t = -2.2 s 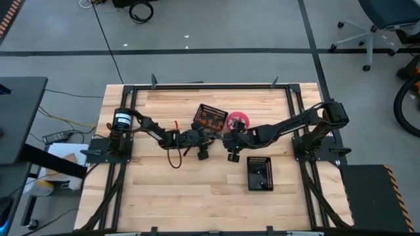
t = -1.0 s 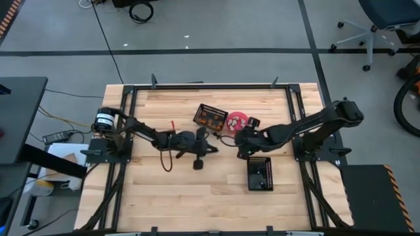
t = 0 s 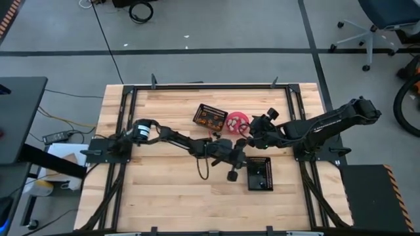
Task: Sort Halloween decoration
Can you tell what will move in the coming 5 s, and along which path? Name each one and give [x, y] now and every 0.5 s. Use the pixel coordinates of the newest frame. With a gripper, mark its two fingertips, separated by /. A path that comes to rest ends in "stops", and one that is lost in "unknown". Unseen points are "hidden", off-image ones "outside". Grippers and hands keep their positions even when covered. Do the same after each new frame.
robot's left gripper: [255, 165]/[254, 166] [259, 164]/[259, 167] [255, 164]/[253, 170] [233, 153]/[232, 159] [215, 137]/[216, 143] [214, 134]/[215, 139] [215, 132]/[215, 138] [215, 139]/[214, 145] [214, 138]/[214, 144] [214, 141]/[214, 142] [216, 139]/[216, 139]
robot's right gripper: [248, 123]/[252, 117] [247, 123]/[252, 117] [250, 125]/[254, 118] [250, 126]/[255, 119] [248, 126]/[253, 120] [247, 128]/[251, 122] stops

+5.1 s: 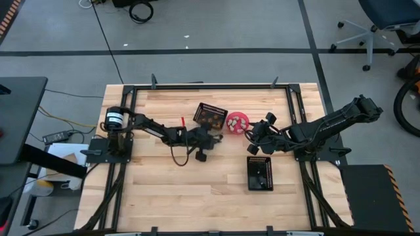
small black decoration: [219, 141] [231, 157] [246, 165] [255, 169] [258, 175] stops
robot's left gripper: [217, 141]/[217, 141] [227, 157]/[227, 158] [240, 164]/[240, 165] [255, 170]/[255, 170] [253, 166]/[250, 172] [230, 145]/[229, 151] [218, 137]/[220, 142] [219, 136]/[221, 141] [220, 133]/[222, 137] [220, 134]/[222, 138] [222, 139]/[222, 139]
robot's right gripper: [245, 131]/[249, 124] [245, 131]/[249, 124] [250, 130]/[254, 124] [255, 125]/[260, 119] [255, 125]/[260, 119] [254, 126]/[259, 120] stops

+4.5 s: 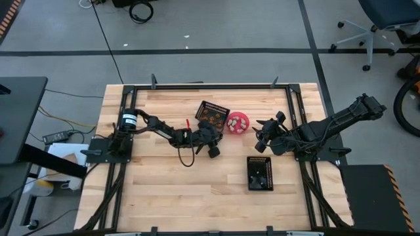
small black decoration: [221, 136] [222, 136] [236, 152] [250, 167] [256, 175] stops
robot's left gripper: [220, 134]/[222, 138] [222, 139]/[222, 139] [232, 151]/[232, 151] [253, 170]/[253, 171] [251, 167]/[249, 175] [224, 154]/[223, 160] [193, 129]/[193, 134] [174, 119]/[175, 124] [168, 119]/[169, 124] [163, 110]/[165, 114] [160, 105]/[162, 108]
robot's right gripper: [252, 127]/[257, 121] [252, 128]/[257, 122] [252, 128]/[257, 122] [253, 128]/[257, 122] [253, 128]/[257, 122] [252, 130]/[256, 124] [263, 119]/[266, 114] [275, 113]/[277, 109] [281, 108]/[283, 104] [274, 112]/[277, 108] [268, 114]/[270, 111]

